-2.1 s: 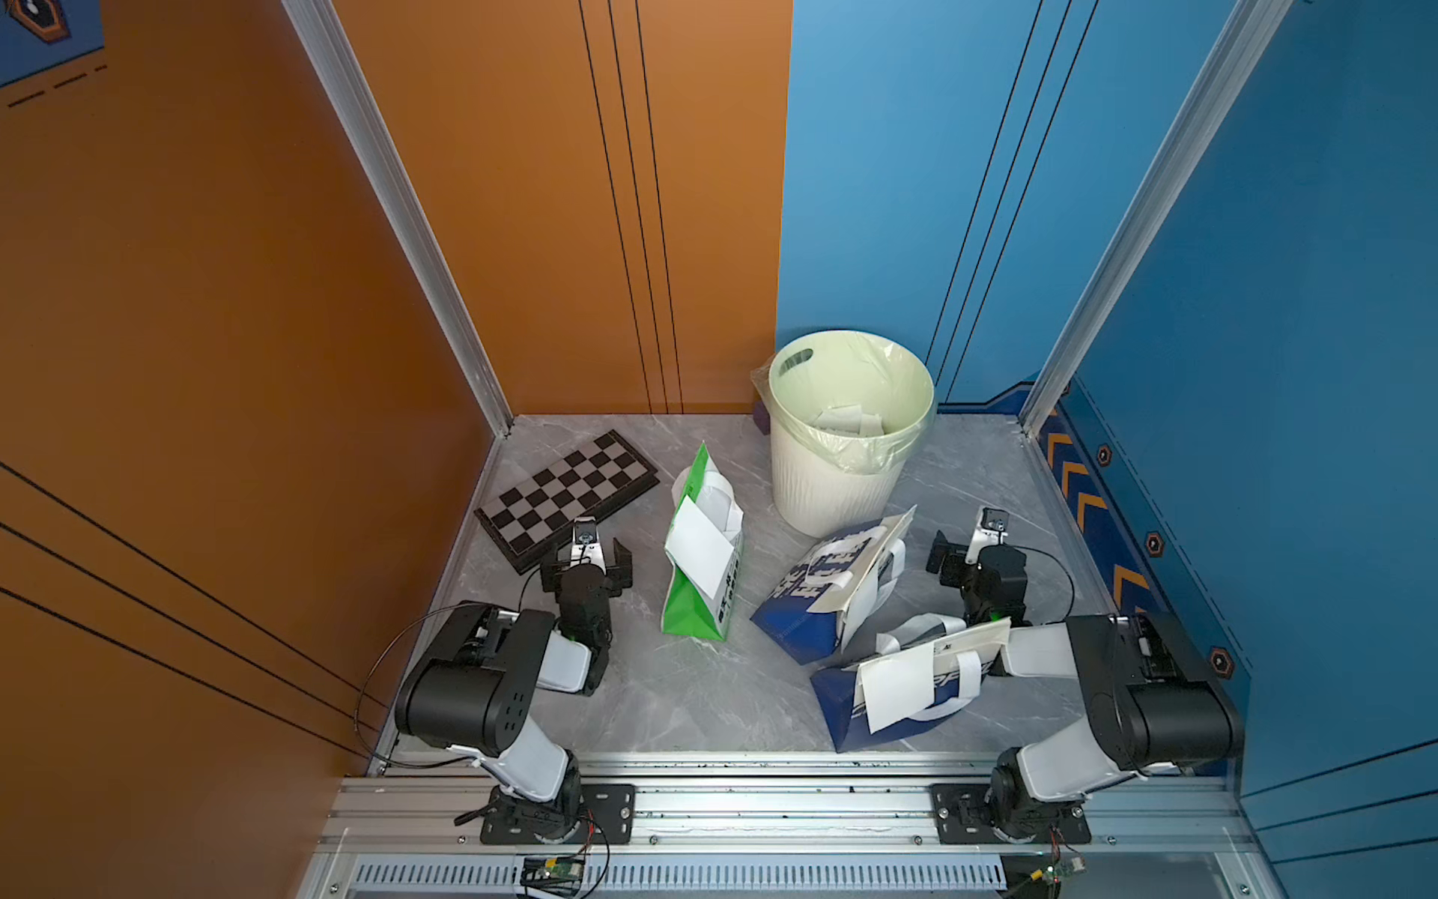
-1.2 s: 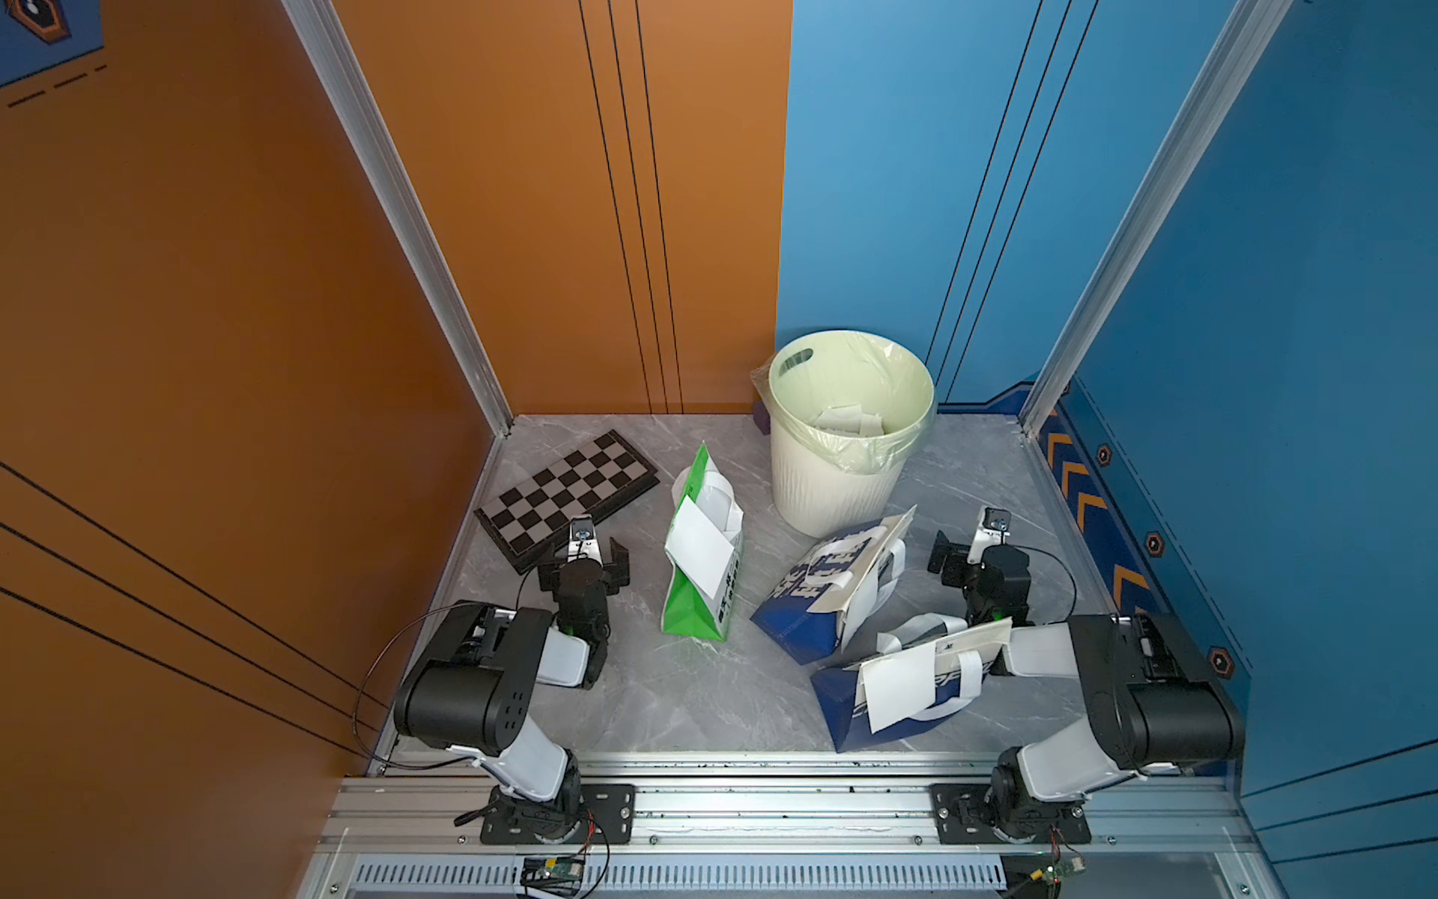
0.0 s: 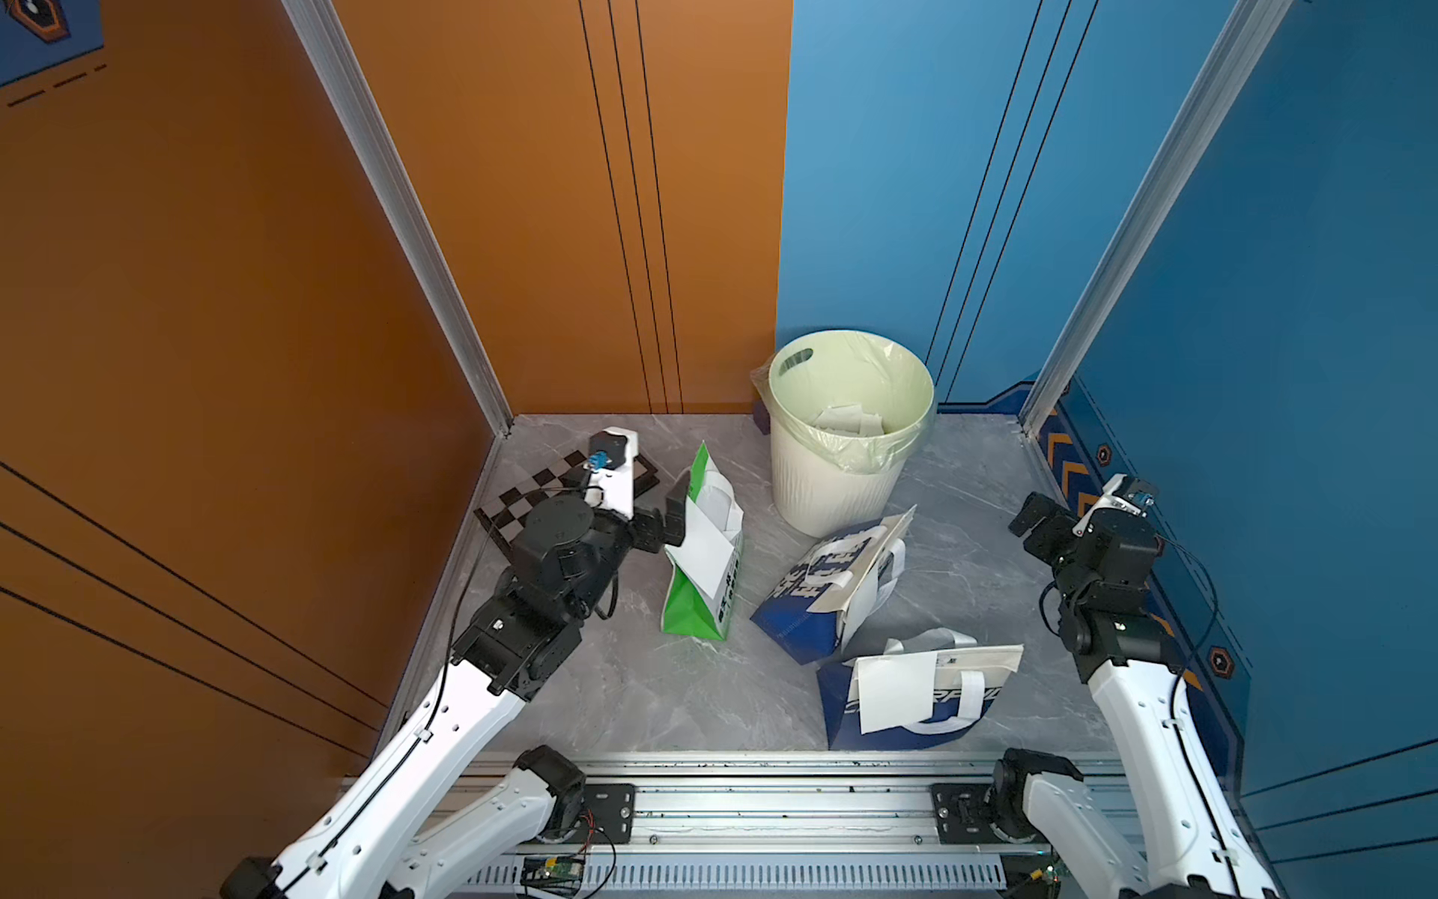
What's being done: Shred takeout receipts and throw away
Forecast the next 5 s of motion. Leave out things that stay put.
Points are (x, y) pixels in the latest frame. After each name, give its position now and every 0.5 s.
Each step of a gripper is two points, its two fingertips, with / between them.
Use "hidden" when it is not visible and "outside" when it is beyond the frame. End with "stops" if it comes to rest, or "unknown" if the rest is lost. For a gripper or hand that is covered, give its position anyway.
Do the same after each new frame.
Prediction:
blue and white takeout bag: (836, 587) (836, 587) (836, 587) (838, 584) (843, 575) (831, 562) (823, 552) (812, 539) stops
white paper receipt: (858, 602) (858, 602) (858, 602) (858, 598) (854, 582) (836, 555) (826, 544) (812, 531) (806, 523) (807, 515) (806, 508)
white paper receipt: (896, 692) (896, 692) (896, 692) (896, 692) (896, 692) (896, 692) (896, 692) (895, 685) (892, 668) stops
robot's left gripper: (620, 459)/(689, 477) (765, 557)/(809, 611) (789, 581)/(816, 625) (821, 573)/(837, 597) (833, 571)/(834, 572) (815, 552)/(815, 552) (808, 543)/(809, 543) (795, 529)/(796, 529) stops
robot's right gripper: (1032, 496)/(1090, 531) (1011, 496)/(1072, 524) (1011, 501)/(1074, 527) (1010, 501)/(1073, 527) (1001, 501)/(1062, 525) (937, 499)/(983, 507) (854, 558)/(898, 522) (852, 576)/(883, 519) (835, 562)/(859, 505) (828, 559)/(853, 501) (833, 545)/(858, 500)

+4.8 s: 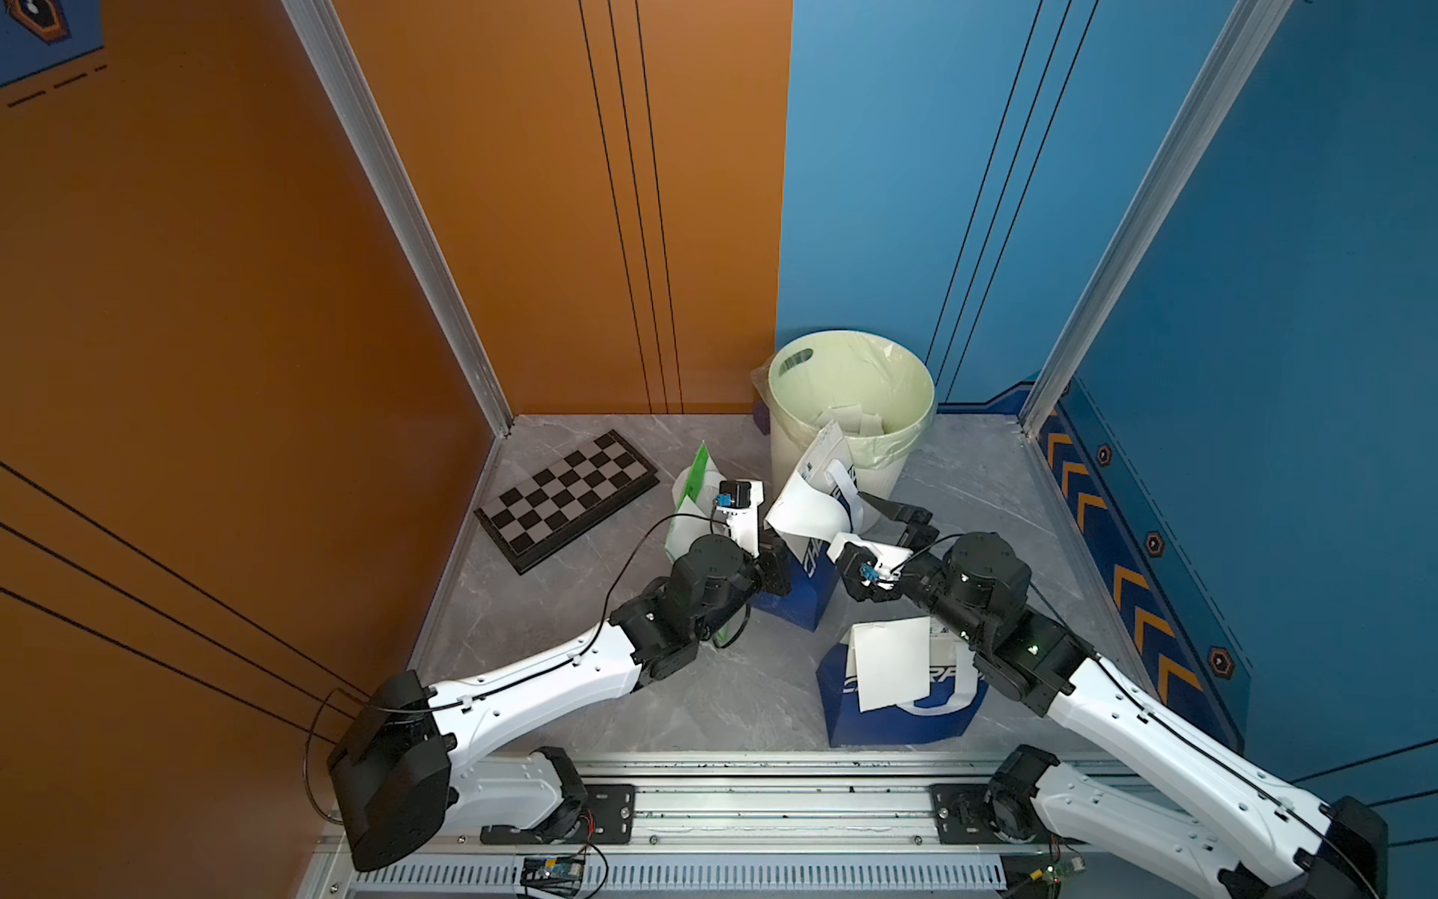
blue and white takeout bag: (807, 535) (800, 539) (793, 553) (795, 552) (798, 551) (800, 551) (800, 551) (796, 551) (799, 559) stops
white paper receipt: (807, 508) (804, 508) (802, 512) (828, 491) (855, 469) (881, 447) (883, 447) (879, 449) (873, 451) (855, 463) (825, 482)
white paper receipt: (892, 663) (892, 663) (888, 654) (891, 667) (893, 679) (896, 692) stops
robot's left gripper: (793, 526)/(793, 526) (788, 531)/(788, 531) (784, 539)/(785, 539) (786, 541)/(786, 541) (788, 542)/(788, 542) (792, 542)/(792, 542) (776, 544)/(791, 547) (742, 550)/(768, 560) (714, 540)/(740, 557) (729, 440)/(760, 470) (782, 425)/(811, 475)
robot's right gripper: (831, 547)/(860, 495) (836, 534)/(857, 500) (837, 516)/(838, 514) (849, 486)/(850, 485) (871, 454)/(872, 453) (904, 457)/(905, 456) (907, 463)/(909, 462) (902, 473)/(904, 472) (900, 470)/(901, 469) (878, 477)/(879, 476) (842, 498)/(843, 497)

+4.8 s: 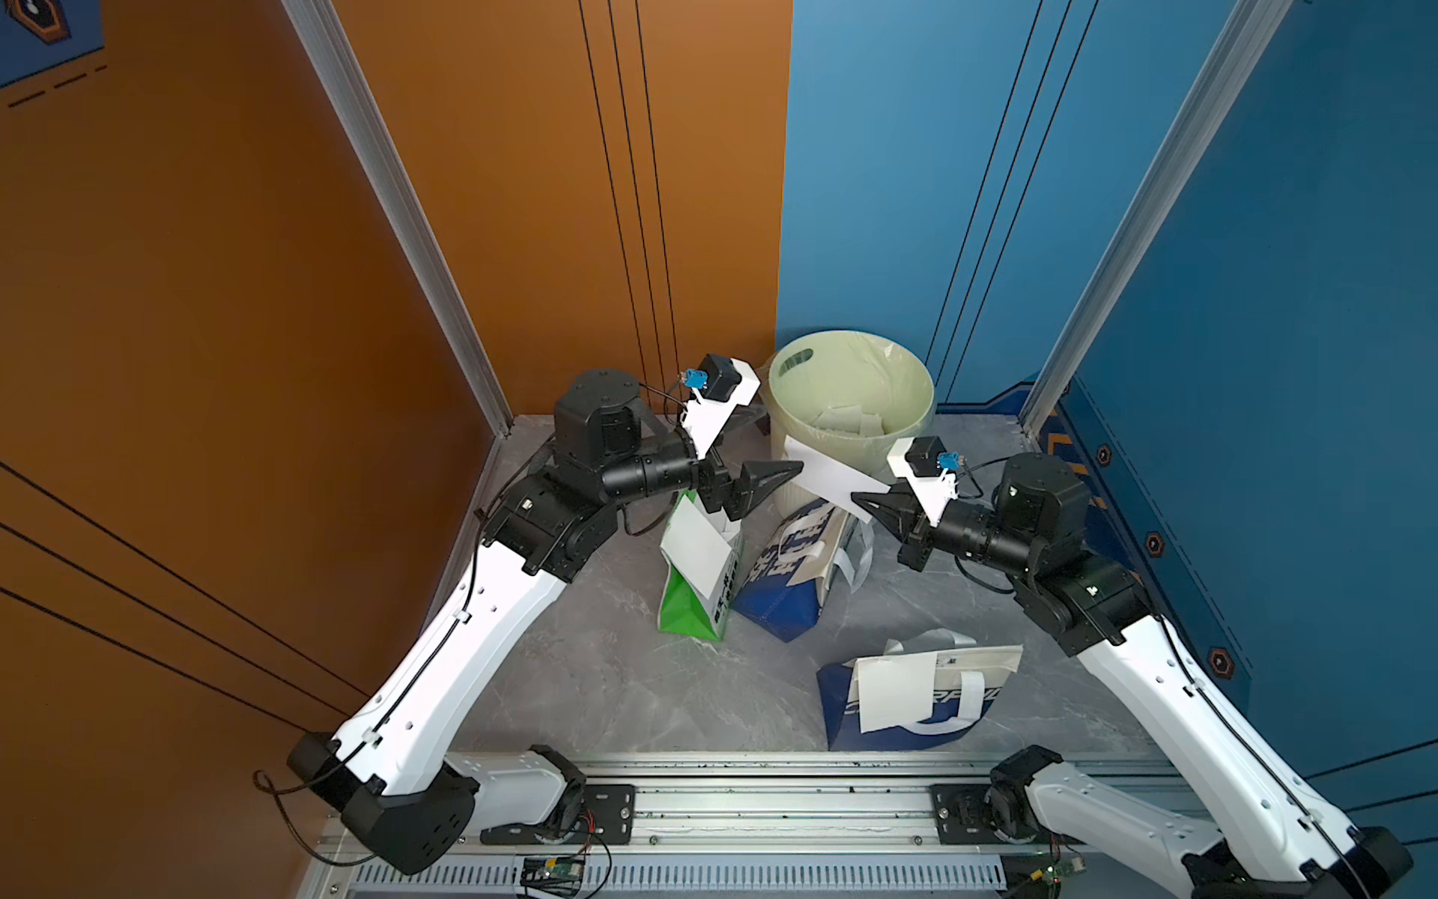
white paper receipt: (834, 479) (813, 487) (803, 488) (801, 495) (800, 503) (786, 494) (753, 469) (730, 453) (742, 448) (754, 436) (763, 410)
robot's left gripper: (765, 412)/(799, 466) (785, 437)/(801, 468) (800, 462)/(800, 463) (809, 477)/(809, 477) (810, 476)/(810, 477) (802, 476)/(803, 477) (758, 435)/(759, 436) (737, 420)/(737, 421) (750, 411)/(750, 411) (763, 402)/(763, 402) (766, 372)/(766, 372)
robot's right gripper: (853, 495)/(854, 494) (825, 497)/(825, 496) (814, 498)/(817, 490) (815, 489)/(824, 468) (820, 474)/(820, 473) (811, 496)/(812, 494) (816, 509)/(817, 507) (854, 377)/(855, 376) (849, 346)/(858, 345) (851, 367)/(876, 359) (805, 419)/(818, 408)

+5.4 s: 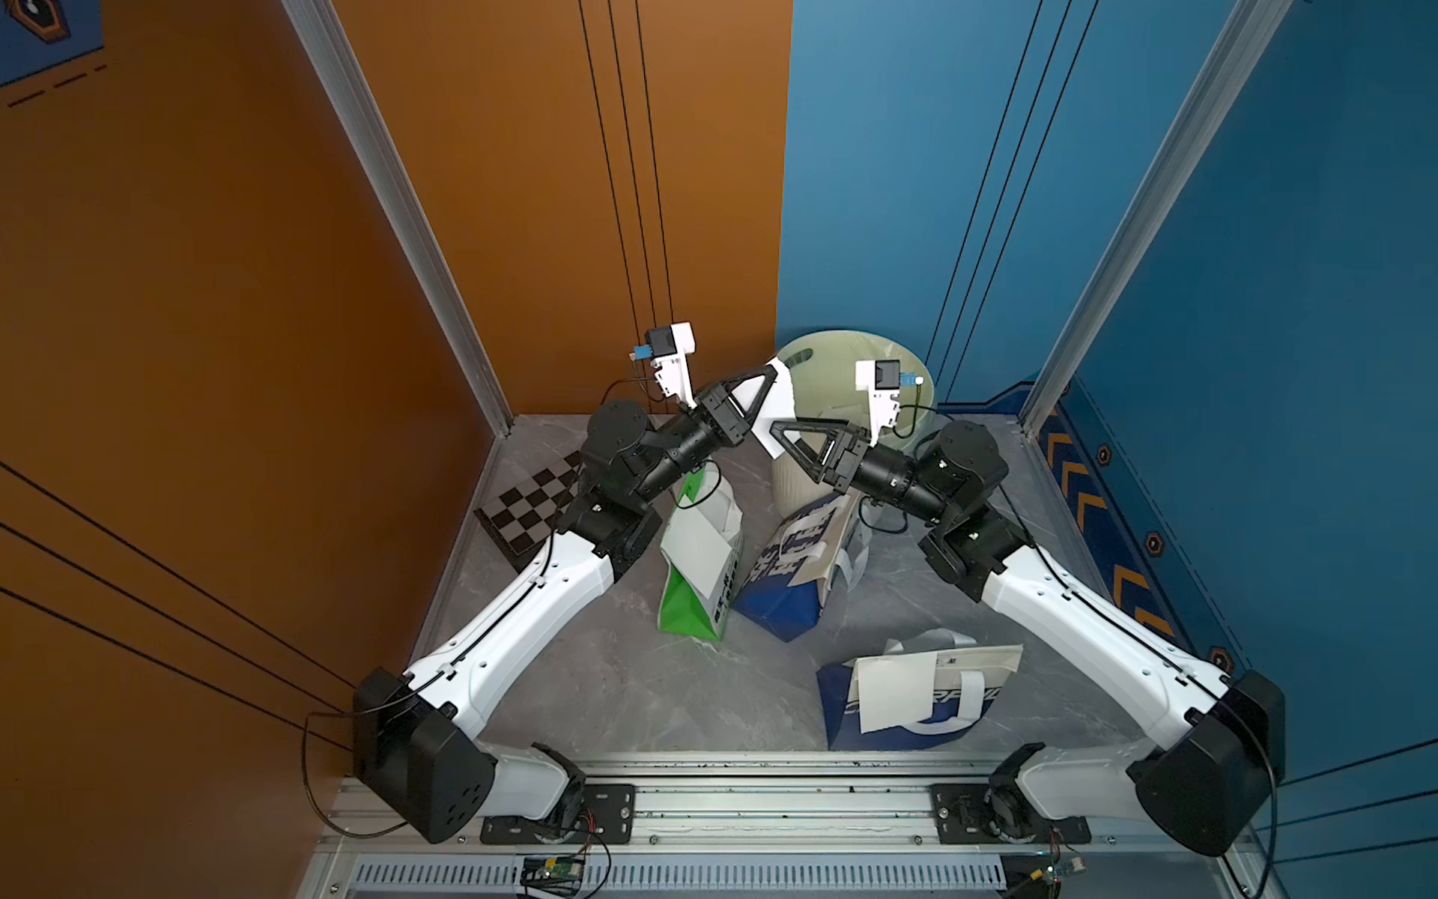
white paper receipt: (768, 407) (775, 407) (798, 393) (798, 432) (776, 460) (771, 465) (744, 456) (741, 447) (739, 441) (745, 435) (759, 432)
robot's left gripper: (774, 371)/(774, 371) (780, 373)/(780, 373) (722, 365)/(740, 362) (736, 407)/(758, 417) (779, 433)/(789, 442) (784, 435)/(784, 435) (758, 427)/(758, 427) (753, 417)/(753, 417) (754, 410)/(754, 410) (756, 399)/(756, 399) (776, 400)/(777, 400)
robot's right gripper: (774, 426)/(782, 422) (778, 409)/(778, 409) (804, 398)/(805, 398) (804, 437)/(805, 437) (777, 465)/(778, 464) (777, 464)/(777, 463) (793, 473)/(793, 472) (838, 381)/(839, 380) (842, 372)/(858, 370) (831, 411)/(849, 406) (769, 453)/(781, 444)

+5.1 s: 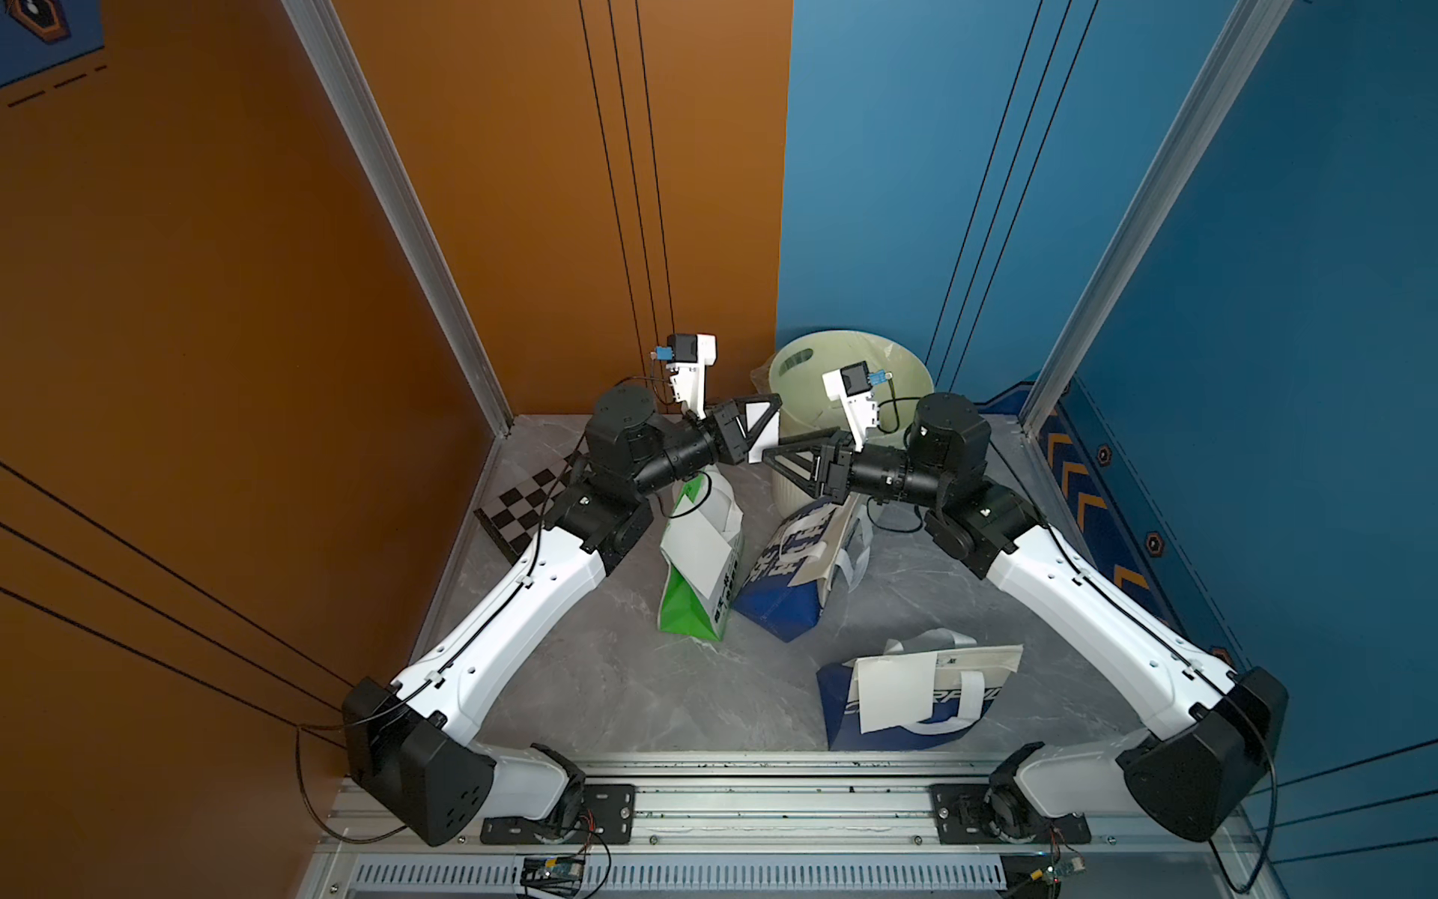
blue and white takeout bag: (910, 692) (910, 692) (910, 692) (910, 692) (910, 692) (910, 692) (910, 692) (911, 692) (912, 694) (916, 666) (936, 630)
white paper receipt: (762, 432) (764, 432) (836, 366) (840, 416) stops
white paper receipt: (896, 692) (896, 692) (896, 692) (896, 692) (896, 692) (896, 692) (896, 692) (896, 692) (901, 691) (906, 652) (927, 616)
robot's left gripper: (779, 400)/(779, 400) (781, 401)/(785, 402) (724, 408)/(745, 412) (722, 440)/(745, 449) (775, 499)/(796, 521) (807, 612)/(816, 642) (833, 647)/(839, 674) (847, 649)/(852, 672) (865, 669)/(866, 672) (872, 636)/(872, 637) (894, 600)/(894, 600)
robot's right gripper: (764, 455)/(775, 446) (763, 450)/(763, 450) (833, 386)/(834, 386) (842, 388)/(853, 387) (855, 395)/(875, 392) (914, 474)/(937, 467) (923, 482)/(946, 474) (926, 488)/(949, 479) (916, 499)/(938, 491) (939, 508)/(961, 505) (949, 560)/(973, 569)

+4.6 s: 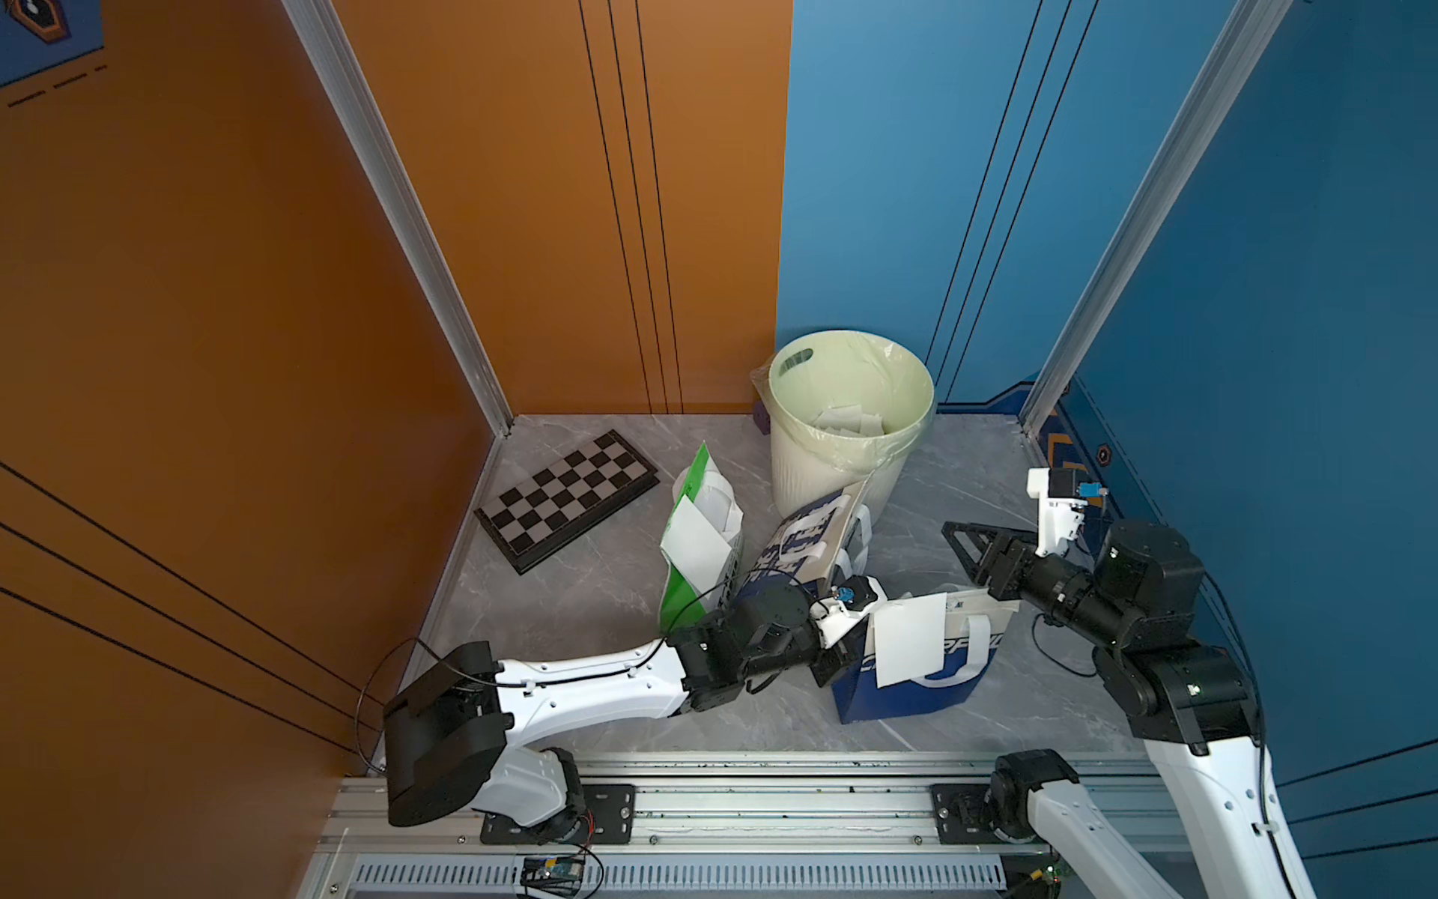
blue and white takeout bag: (917, 656) (942, 621) (934, 591) (932, 587) (932, 587) (927, 585) (922, 594) (914, 604) stops
white paper receipt: (908, 638) (934, 609) (931, 579) (928, 571) (926, 571) (937, 575) (942, 540) (947, 518) (950, 510) (941, 499) (922, 479)
robot's left gripper: (876, 624)/(876, 625) (903, 598)/(903, 598) (901, 570)/(901, 571) (899, 567)/(899, 567) (898, 567)/(899, 568) (893, 568)/(894, 568) (895, 574)/(896, 575) (881, 580)/(892, 587) (863, 590)/(886, 610) (865, 628)/(882, 656) (778, 503)/(798, 519)
robot's right gripper: (945, 526)/(967, 528) (948, 571)/(973, 581) (966, 601)/(1005, 616) (929, 587)/(939, 616) (924, 578)/(928, 597) (939, 577)/(939, 577) (938, 542)/(939, 542) (945, 517)/(945, 517) (949, 513)/(949, 513) (948, 507)/(949, 507) (915, 479)/(916, 479)

